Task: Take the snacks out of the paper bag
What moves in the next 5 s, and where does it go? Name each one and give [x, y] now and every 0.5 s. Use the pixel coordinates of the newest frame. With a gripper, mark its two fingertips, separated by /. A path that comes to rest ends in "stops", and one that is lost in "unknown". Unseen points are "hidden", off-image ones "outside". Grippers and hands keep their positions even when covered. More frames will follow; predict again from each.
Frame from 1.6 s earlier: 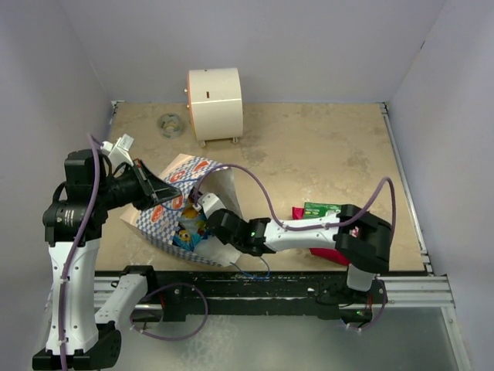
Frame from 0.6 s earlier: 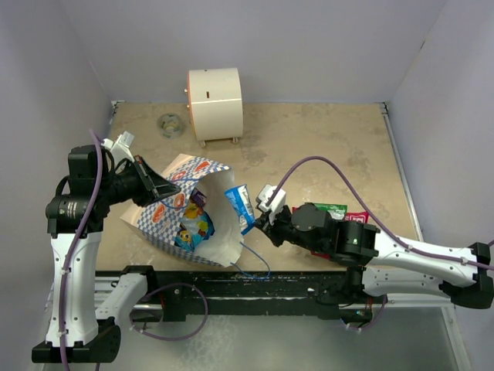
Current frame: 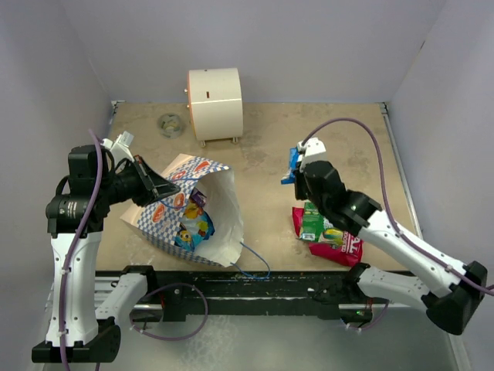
small blue and white snack bar: [293, 166] [318, 181] [343, 196] [361, 206] stops
robot's left gripper: [179, 188]/[179, 188] [178, 188]/[178, 188] [178, 188]/[178, 188] [178, 188]/[178, 188] [177, 188]/[177, 188] [177, 192]/[177, 192] [177, 201]/[177, 201] [178, 202]/[178, 202] [174, 207]/[174, 207] stops
robot's right gripper: [296, 178]/[296, 178] [349, 188]/[349, 188] [357, 203]/[357, 203] [354, 198]/[364, 207] [301, 178]/[318, 181] [235, 223]/[244, 207] [199, 239]/[205, 224] [176, 244]/[188, 218] [191, 218]/[210, 198] [186, 227]/[202, 204] [171, 219]/[189, 198]

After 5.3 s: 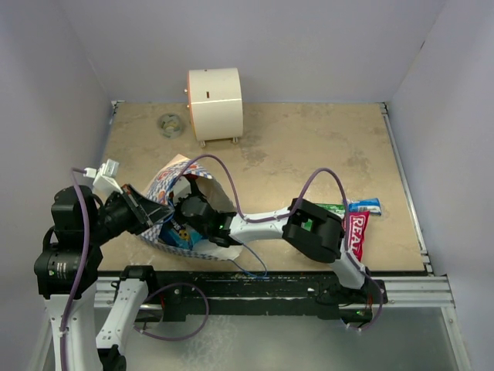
shiny blue cartoon snack bag: [183, 226] [186, 226] [197, 230] [194, 230] [204, 232] [213, 234] [220, 235] [221, 235] [221, 235] [226, 235] [238, 236]
orange Fox's candy bag: hidden hidden hidden [185, 212] [189, 215] [192, 219] [194, 220] stops
robot's left gripper: [173, 208]/[173, 208] [173, 209]/[173, 209] [172, 207]/[172, 207] [172, 201]/[172, 201] [172, 199]/[172, 199] stops
robot's right gripper: [160, 210]/[182, 193] [181, 203]/[182, 202] [184, 212]/[184, 212] [189, 213]/[189, 213] [206, 212]/[206, 212] [231, 231]/[233, 228] [231, 251]/[233, 219] [229, 254]/[216, 234] [222, 250]/[218, 245] [224, 247]/[223, 245] [244, 224]/[244, 222]

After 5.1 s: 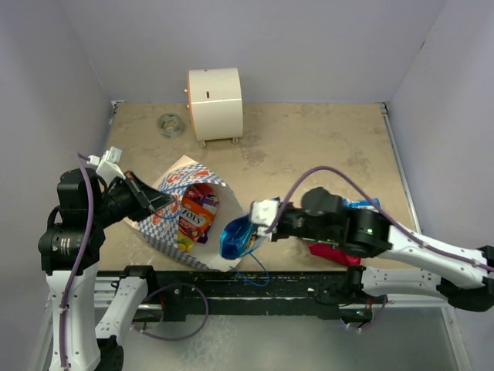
shiny blue cartoon snack bag: [239, 236] [302, 160] [348, 172] [342, 186] [339, 193] stops
robot's left gripper: [173, 196]/[173, 196] [173, 194]/[173, 194] [175, 192]/[175, 192] [176, 194]/[176, 194] [175, 195]/[175, 195] [175, 198]/[175, 198] [174, 199]/[174, 199] [175, 202]/[175, 202] [177, 206]/[177, 206] stops
robot's right gripper: [251, 216]/[251, 214] [321, 150]/[322, 150] [359, 163]/[360, 163] [343, 175]/[345, 174] [329, 190]/[341, 194] [303, 174]/[327, 168] [233, 247]/[233, 218] [208, 243]/[204, 222] [192, 236]/[193, 213] [184, 233]/[196, 210] [190, 224]/[192, 220]

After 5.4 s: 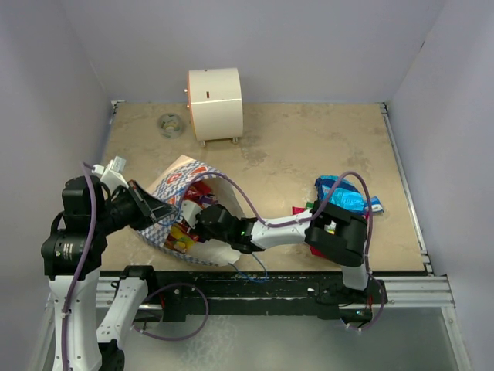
purple snack bag: [199, 216] [199, 216] [199, 216] [199, 216] [198, 215] [198, 214] [196, 214] hidden hidden [191, 217] [189, 219]
robot's right gripper: [193, 222]/[193, 222] [203, 221]/[203, 221] [216, 221]/[216, 221] [198, 238]/[206, 229] [187, 229]/[200, 227] [193, 220]/[214, 219] [192, 215]/[206, 213] [187, 215]/[195, 211] [173, 213]/[190, 207] [174, 212]/[191, 206] [169, 218]/[185, 213]

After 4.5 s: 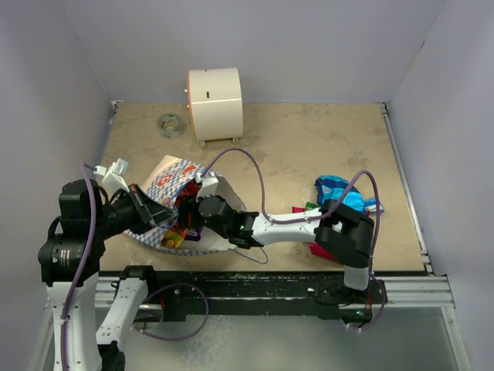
blue checkered paper bag: [187, 208] [183, 210] [179, 212] [176, 214] stops
orange Fox's candy bag: [180, 221] [180, 222] [182, 222] [184, 222] [193, 216] [215, 205] [264, 196] [313, 167] [336, 182] [340, 200] [340, 204]
purple snack bag: [191, 217] [189, 219] [188, 220] hidden [181, 220] stops
robot's left gripper: [177, 211]/[177, 211] [177, 209]/[177, 209] [178, 209]/[178, 209] [176, 209]/[176, 209] [174, 196]/[174, 196] [180, 183]/[180, 183] [179, 187]/[179, 187] [182, 192]/[182, 192] [183, 191]/[183, 191] [184, 193]/[184, 193] [188, 187]/[188, 187]
robot's right gripper: [174, 213]/[190, 206] [170, 219]/[185, 214] [170, 224]/[179, 219] [171, 221]/[171, 221] [194, 206]/[194, 206] [218, 195]/[218, 195] [274, 191]/[274, 191] [326, 155]/[326, 155] [351, 180]/[351, 180] [352, 209]/[352, 209] [349, 218]/[354, 225]

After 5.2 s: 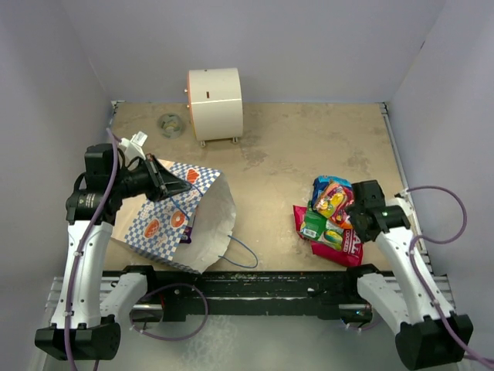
blue checkered paper bag: [176, 216] [176, 216] [175, 216] [173, 214] [174, 215] [172, 214] [169, 211] [173, 209] [180, 208] stops
purple snack bag: [181, 220] [181, 220] [181, 220] [181, 220] [181, 220] [179, 220] [184, 215] [196, 214] [216, 216] [261, 215] [304, 199]
robot's left gripper: [190, 185]/[190, 185] [195, 171]/[195, 171] [212, 168]/[212, 168] [193, 195]/[193, 195] [188, 204]/[188, 204] [189, 209]/[189, 209] [183, 217]/[183, 217] [185, 209]/[185, 209] [198, 199]/[198, 199] stops
robot's right gripper: [352, 214]/[362, 231] [344, 182]/[357, 189] [262, 189]/[273, 186] [205, 234]/[215, 226] [177, 222]/[192, 222] [177, 224]/[193, 227] [181, 219]/[181, 219] [210, 206]/[210, 206] [219, 208]/[219, 208] [272, 222]/[272, 222] [311, 189]/[311, 189]

